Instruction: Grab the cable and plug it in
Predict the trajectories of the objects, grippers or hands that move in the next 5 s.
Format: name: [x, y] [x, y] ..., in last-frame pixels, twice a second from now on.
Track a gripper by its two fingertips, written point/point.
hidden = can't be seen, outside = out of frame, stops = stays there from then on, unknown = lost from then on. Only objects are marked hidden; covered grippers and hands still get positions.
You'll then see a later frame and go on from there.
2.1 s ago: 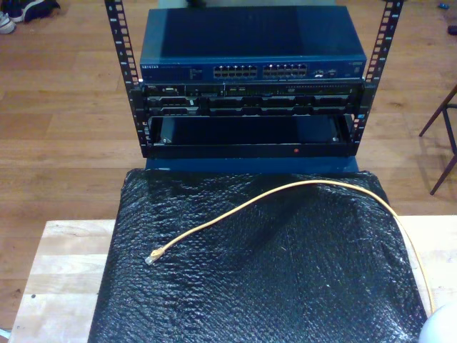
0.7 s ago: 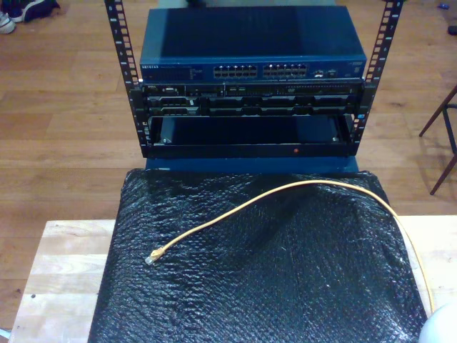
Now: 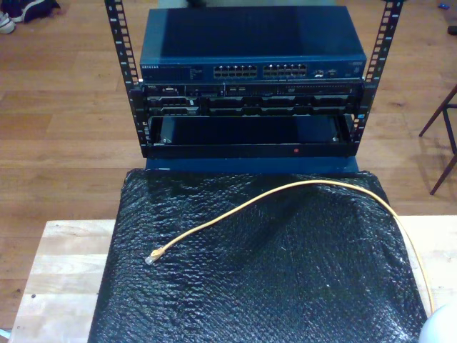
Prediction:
robot's left gripper: outside outside outside outside outside outside outside outside [24, 341]/outside [41, 324]/outside [43, 312]/outside
robot's right gripper: outside outside outside outside outside outside outside [392, 170]/[380, 129] [312, 184]/[299, 147] [246, 215]/[230, 180] [202, 249]/[184, 214]

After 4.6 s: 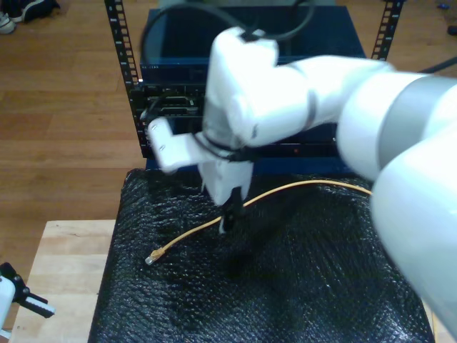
yellow ethernet cable: [307, 183] [307, 183] [307, 183] [307, 183] [307, 183] [307, 183] [307, 186] [327, 184] [364, 186] [384, 197] [379, 207]
robot's left gripper: [45, 317]/outside [44, 312]/outside [45, 312]/outside [45, 312]/outside [45, 312]/outside [45, 312]/outside [45, 311]/outside [47, 299]/outside [103, 248]/[96, 294] [190, 186]/[186, 230] [237, 158]/[232, 202]
robot's right gripper: [228, 224]/[212, 188] [195, 253]/[178, 220] [177, 257]/[163, 232] [173, 257]/[163, 238] [171, 254]/[163, 240] [171, 253]/[164, 241] [169, 252]/[165, 244] [176, 224]/[174, 218] [249, 182]/[248, 175] [293, 170]/[293, 164] [302, 164]/[302, 156]

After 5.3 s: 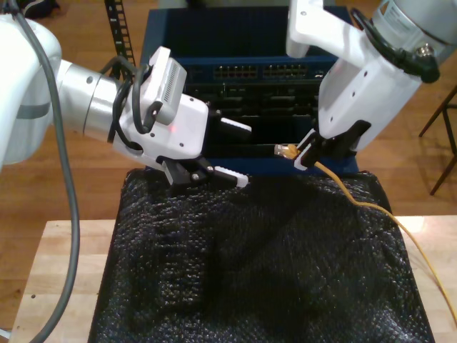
yellow ethernet cable: [381, 209] [375, 210] [368, 207] [368, 207] [367, 207] [367, 208] [366, 209] [364, 208] [360, 206] [355, 206] [351, 204]
robot's left gripper: [245, 137]/[241, 180] [250, 135]/[247, 177] [251, 140]/[249, 174] [255, 150]/[255, 169] [255, 151]/[255, 166] [256, 153]/[255, 164] [260, 149]/[260, 154] [255, 147]/[255, 152] [240, 137]/[240, 141] [238, 127]/[237, 129] [234, 118]/[232, 120]
robot's right gripper: [306, 162]/[307, 155] [294, 162]/[295, 156] [280, 159]/[281, 153] [278, 159]/[279, 153] [277, 162]/[278, 156] [277, 163]/[278, 157] [274, 165]/[275, 159] [283, 157]/[289, 116] [296, 140]/[292, 81] [286, 140]/[280, 68] [258, 152]/[252, 76]

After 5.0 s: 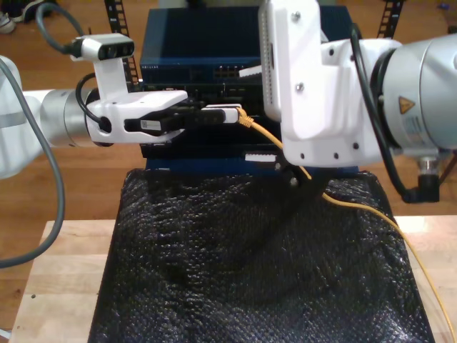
yellow ethernet cable: [351, 204] [346, 204] [345, 202] [352, 187] [357, 180] [350, 190] [344, 196] [344, 197] [344, 198] [345, 198] [350, 195]
robot's left gripper: [234, 118]/[232, 120] [230, 110]/[227, 111] [225, 114]/[219, 116] [222, 119]/[216, 121] [227, 123]/[222, 125] [224, 122]/[218, 123] [219, 121]/[213, 123] stops
robot's right gripper: [258, 152]/[252, 76] [246, 151]/[241, 81] [250, 137]/[247, 73] [250, 127]/[248, 71] [250, 118]/[249, 61] [242, 128]/[239, 81] [242, 132]/[238, 88] [241, 130]/[237, 95] [239, 127]/[236, 100] [238, 126]/[235, 102] [237, 125]/[235, 106]

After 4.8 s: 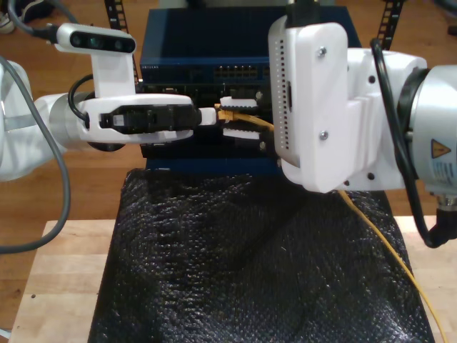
yellow ethernet cable: [346, 198] [356, 190] [356, 190] [355, 184] [376, 170] [397, 156] [412, 149] [406, 166] [404, 174] [402, 177] [400, 180]
robot's left gripper: [218, 123]/[211, 123] [218, 123]/[211, 123] [220, 124]/[197, 124] [219, 115]/[172, 115] [143, 104]/[121, 108] [108, 161]/[100, 187] [25, 209]/[8, 249] outside outside outside outside
robot's right gripper: [237, 126]/[235, 105] [235, 122]/[234, 111] [235, 122]/[234, 111] [239, 105]/[238, 95] [319, 100]/[320, 92] [369, 118]/[370, 111] [365, 141]/[365, 135] [362, 164]/[362, 159] [360, 171]/[360, 166] [359, 174]/[360, 169] [358, 176]/[358, 171]

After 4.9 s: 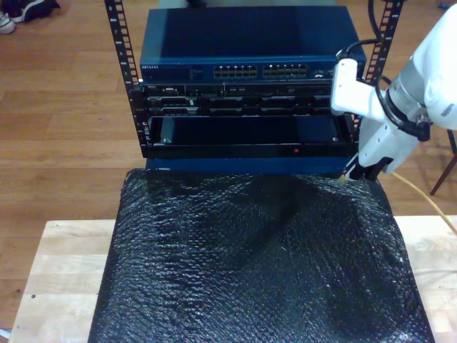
yellow ethernet cable: [402, 179] [393, 186] [383, 194] [376, 199] [377, 194] [381, 194] [384, 194] [380, 192] [374, 185] [376, 178] [374, 171]
robot's right gripper: [358, 175]/[359, 170] [357, 177]/[357, 172] [338, 164]/[338, 159] [307, 156]/[307, 150] [311, 135]/[312, 129] [313, 128]/[314, 123] [317, 134]/[317, 129] [294, 152]/[293, 147] [297, 120]/[296, 115] [315, 103]/[316, 98] [307, 91]/[308, 87]

